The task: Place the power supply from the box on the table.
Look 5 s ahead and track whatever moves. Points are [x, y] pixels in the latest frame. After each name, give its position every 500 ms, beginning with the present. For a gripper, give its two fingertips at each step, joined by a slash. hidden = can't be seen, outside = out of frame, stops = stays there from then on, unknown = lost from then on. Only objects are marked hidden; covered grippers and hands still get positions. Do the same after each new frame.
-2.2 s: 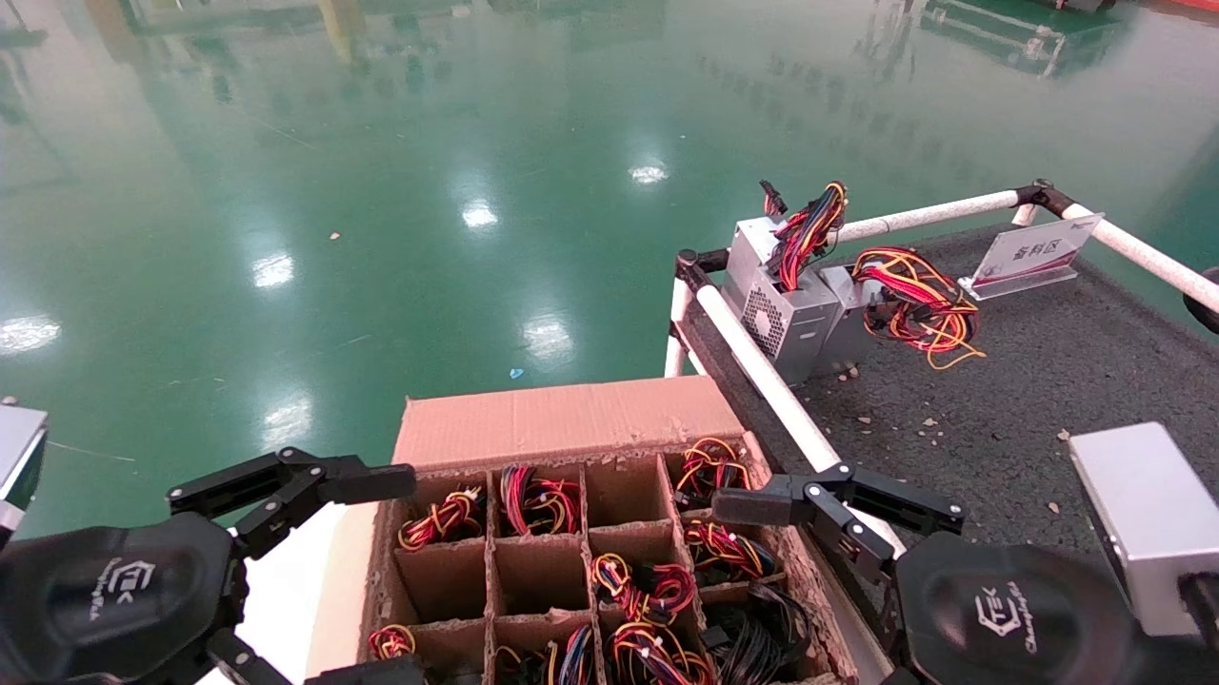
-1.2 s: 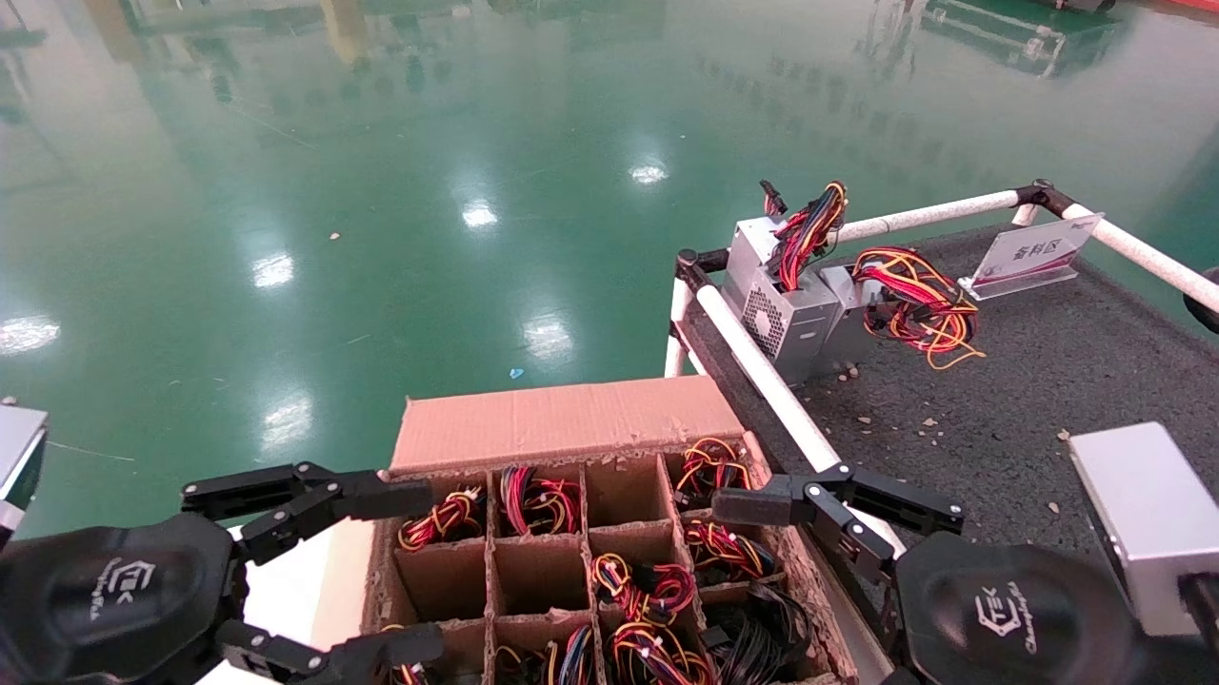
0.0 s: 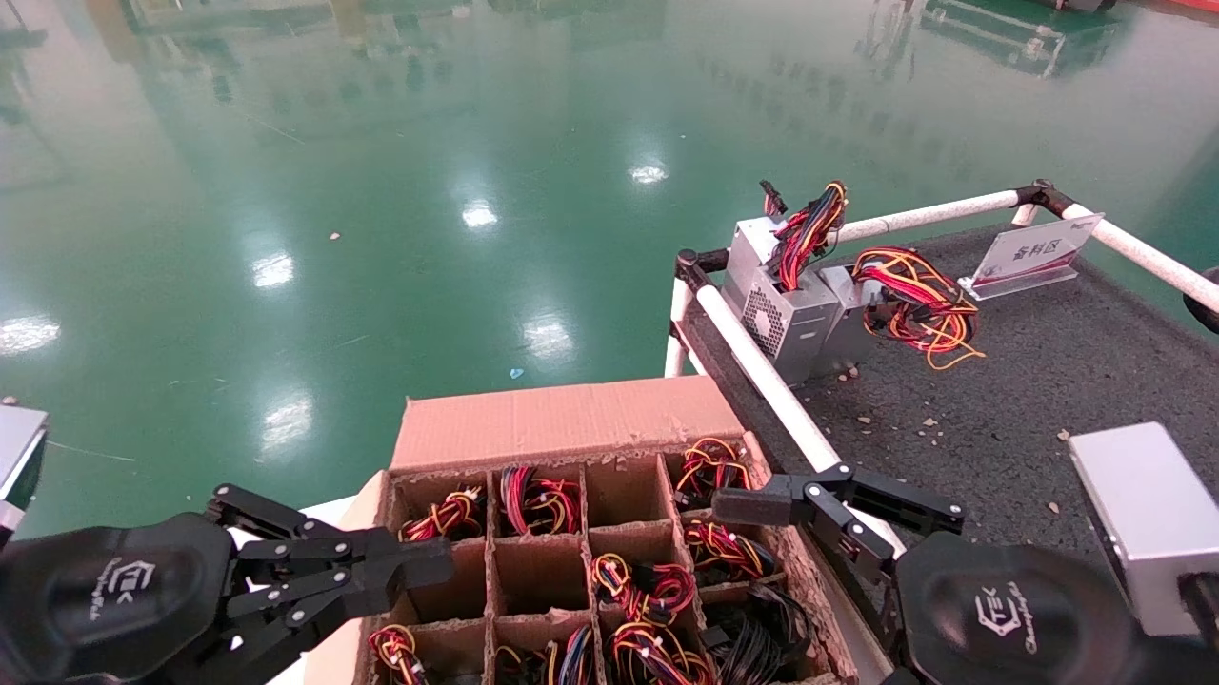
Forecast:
grey power supply with cables: [640, 597] [640, 597] [640, 597] [640, 597] [640, 597] [640, 597] [642, 545] [645, 480] [749, 316] [800, 299] [829, 328]
left gripper: [451, 554]/[453, 567] [451, 535]/[455, 584] [438, 505]/[447, 626] [422, 486]/[431, 659] [413, 479]/[423, 672] stops
right gripper: [714, 504]/[720, 683] [689, 544]/[684, 683] [713, 548]/[669, 664] [660, 537]/[619, 623] [631, 541]/[599, 590] [623, 561]/[611, 582] [630, 433]/[624, 446] [641, 268]/[637, 279] [850, 63]/[841, 74] [895, 66]/[884, 76] [881, 124]/[871, 133]

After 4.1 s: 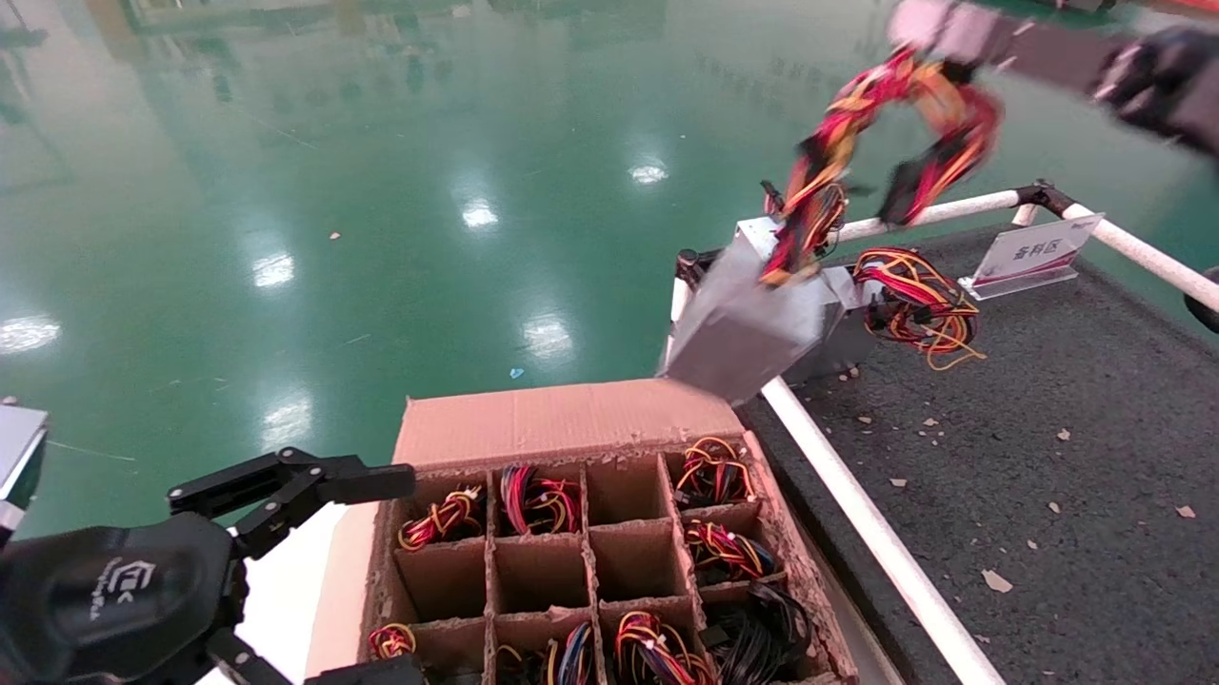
grey power supply with cables: [777, 276] [806, 305] [834, 334] [857, 358] [856, 360] [851, 365] [834, 382] [821, 394] stops
right gripper: [907, 19]/[895, 30] [892, 77]/[882, 88] [878, 136]/[868, 145] [866, 183]/[856, 190] [863, 183]/[853, 190] [870, 183]/[848, 190] [902, 186]/[844, 189] [912, 191]/[840, 196] [891, 203]/[824, 225] [871, 215]/[807, 253] [813, 281]/[761, 365]

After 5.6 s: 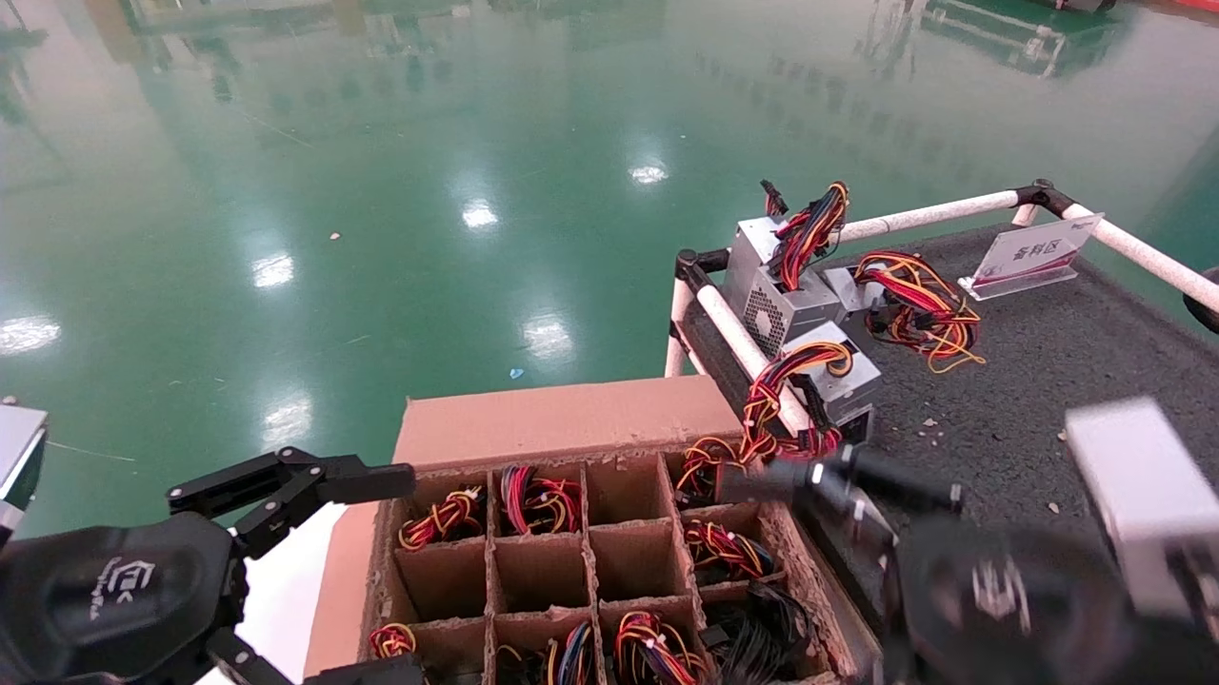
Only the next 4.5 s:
grey power supply with cables: [870, 312] [872, 314] [879, 326] [886, 339] [893, 356] [903, 379] [912, 402] [916, 411] stops
right gripper: [724, 479]/[720, 677] [705, 529]/[716, 683] [708, 521]/[718, 683] [711, 513]/[719, 683] stops

